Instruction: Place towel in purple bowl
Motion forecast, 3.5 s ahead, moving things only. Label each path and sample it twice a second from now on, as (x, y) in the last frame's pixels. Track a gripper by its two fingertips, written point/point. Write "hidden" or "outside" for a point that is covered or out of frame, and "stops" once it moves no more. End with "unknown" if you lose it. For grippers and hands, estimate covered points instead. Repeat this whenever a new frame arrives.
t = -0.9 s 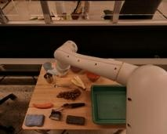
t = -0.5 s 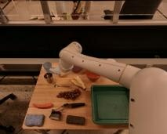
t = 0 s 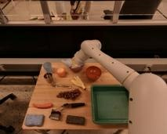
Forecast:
white towel: (68, 63) (68, 59) (72, 61) (72, 60) (70, 59) (70, 60) (72, 65) (73, 65)
robot's right gripper: (72, 66)/(72, 65) (70, 62)/(70, 61) (77, 64)/(76, 63) (77, 65)/(77, 64) (74, 65)/(73, 58) (75, 69)/(72, 54) (76, 68)/(73, 54) (76, 64)/(73, 49)

